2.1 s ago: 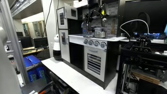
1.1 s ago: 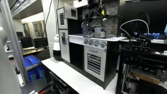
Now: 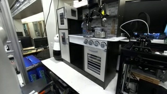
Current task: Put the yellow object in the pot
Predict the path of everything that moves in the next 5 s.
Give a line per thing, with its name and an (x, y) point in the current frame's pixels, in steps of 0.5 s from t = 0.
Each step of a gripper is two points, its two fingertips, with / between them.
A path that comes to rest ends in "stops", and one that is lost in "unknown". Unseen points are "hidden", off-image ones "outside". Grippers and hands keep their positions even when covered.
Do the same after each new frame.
black robot gripper: (88, 28)/(103, 26) (88, 28)/(103, 26) (85, 24)/(100, 20) (82, 20)/(97, 15) (81, 16)/(94, 10) (89, 16)/(99, 8) (94, 12)/(101, 5) (97, 10)/(103, 4) (100, 9)/(106, 6) (100, 11)/(105, 9) (100, 11)/(106, 9)

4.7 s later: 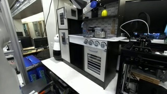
black robot gripper: (100, 11)/(106, 9) (100, 11)/(106, 9) (100, 10)/(106, 8) (100, 9)/(106, 8) (101, 10)/(107, 9) (102, 11)/(107, 10) (102, 12)/(108, 11) (103, 12)/(108, 11) (103, 13)/(108, 12) (103, 13)/(107, 12) (102, 11)/(106, 11)

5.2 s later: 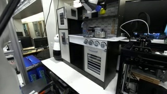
yellow toy lemon: (103, 11) (101, 10) (98, 11) (95, 10) (93, 10) (94, 6) (99, 8) (101, 12) (101, 16) (101, 19) (101, 21)
black robot gripper: (101, 11)/(105, 10) (99, 10)/(103, 9) (96, 10)/(101, 9) (93, 9)/(98, 8) (91, 8)/(95, 8) (92, 5)/(97, 5) (95, 7)/(102, 7) (98, 11)/(105, 11) (98, 14)/(105, 14) (98, 17)/(105, 17) (98, 19)/(105, 20)

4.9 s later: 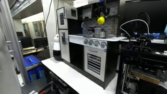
yellow toy lemon: (101, 21) (101, 23) (100, 24) (100, 25) (100, 26) (99, 28) (99, 29) (99, 30) (100, 30) (100, 32) (100, 33)
black robot gripper: (98, 19)/(105, 19) (98, 21)/(105, 22) (98, 22)/(104, 23) (97, 23)/(104, 24) (97, 24)/(104, 25) (97, 26)/(104, 27) (97, 27)/(104, 28) (97, 28)/(104, 29) (97, 29)/(104, 29) (98, 30)/(104, 31) (97, 30)/(105, 30)

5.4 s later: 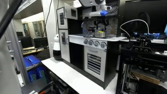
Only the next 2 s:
black robot gripper: (97, 29)/(106, 30) (96, 24)/(105, 24) (92, 17)/(101, 17) (84, 10)/(93, 9) (77, 6)/(86, 5)

